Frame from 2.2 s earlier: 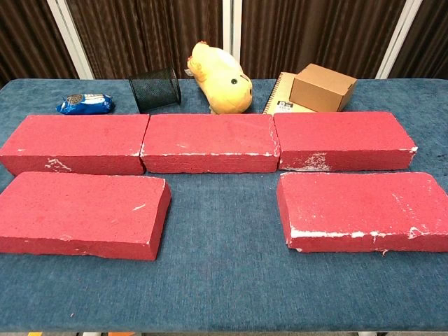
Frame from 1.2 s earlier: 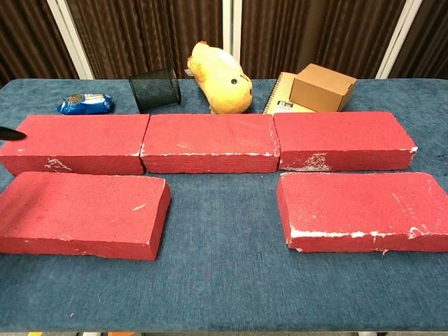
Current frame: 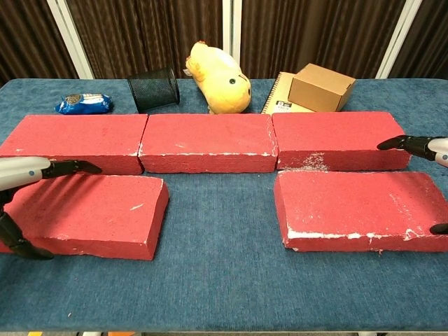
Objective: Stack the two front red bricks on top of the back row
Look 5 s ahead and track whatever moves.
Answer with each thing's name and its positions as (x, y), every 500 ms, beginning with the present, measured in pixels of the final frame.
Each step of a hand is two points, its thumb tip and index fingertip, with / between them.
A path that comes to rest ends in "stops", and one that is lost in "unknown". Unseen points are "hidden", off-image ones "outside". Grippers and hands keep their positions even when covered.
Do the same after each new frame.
red foam brick: (77, 216) (77, 216) (77, 216) (77, 216) (76, 215) (72, 205) (47, 147) (71, 109) (108, 92) (129, 96) (128, 104)
red foam brick with chipped white edge: (370, 211) (370, 210) (370, 210) (370, 210) (368, 208) (370, 197) (380, 134) (355, 99) (327, 88) (306, 95) (292, 103)
left robot hand: (53, 256)/(102, 171) (53, 251)/(102, 166) (61, 249)/(108, 169) (64, 251)/(111, 173) (64, 251)/(111, 172) (61, 241)/(107, 160) (22, 184)/(74, 102) (57, 137)/(99, 70) (104, 114)/(139, 58) (126, 116)/(158, 65) (127, 123)/(156, 73)
right robot hand: (430, 230)/(377, 147) (440, 232)/(385, 145) (421, 244)/(368, 161) (407, 248)/(355, 168) (402, 245)/(351, 166) (405, 236)/(356, 151) (421, 173)/(371, 84) (392, 133)/(346, 57) (360, 116)/(318, 51) (338, 122)/(299, 58) (324, 127)/(282, 68)

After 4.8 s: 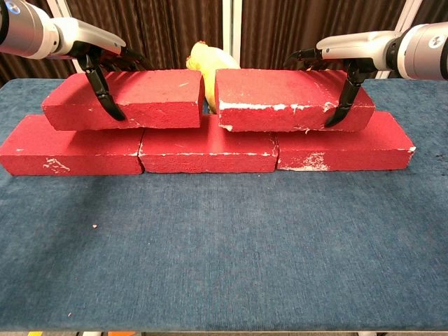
red foam brick: (126, 99) (130, 110) (140, 115) (137, 117) (136, 119) (138, 118) (138, 118) (138, 118) (138, 119) (138, 121) (138, 123)
red foam brick with chipped white edge: (293, 100) (291, 106) (296, 110) (293, 112) (291, 114) (290, 115) (287, 116) (286, 115) (286, 116) (284, 119) (284, 121)
left robot hand: (125, 119)/(153, 69) (130, 129)/(160, 80) (140, 134)/(168, 84) (138, 136)/(165, 87) (137, 138)/(162, 90) (140, 138)/(164, 88) (139, 138)/(164, 87) (140, 138)/(164, 88) (140, 139)/(165, 89) (139, 142)/(165, 91) (139, 144)/(166, 93)
right robot hand: (325, 125)/(283, 65) (323, 129)/(281, 71) (327, 133)/(286, 76) (323, 135)/(284, 78) (321, 137)/(282, 80) (321, 138)/(282, 82) (317, 139)/(278, 82) (315, 138)/(276, 82) (315, 139)/(277, 83) (314, 142)/(277, 85) (313, 144)/(277, 87)

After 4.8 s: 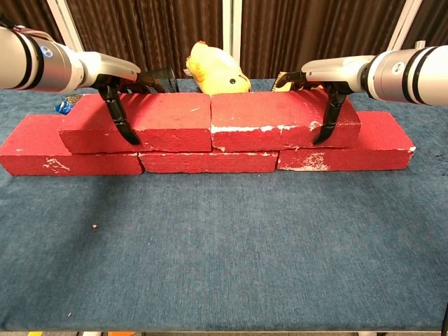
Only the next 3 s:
left robot hand: (139, 144)/(165, 92) (141, 145)/(167, 94) (146, 145)/(172, 93) (148, 142)/(173, 92) (147, 135)/(172, 86) (139, 117)/(165, 62) outside
right robot hand: (313, 144)/(277, 86) (314, 145)/(277, 88) (313, 146)/(275, 90) (314, 146)/(275, 90) (315, 142)/(277, 86) (331, 125)/(292, 61) outside

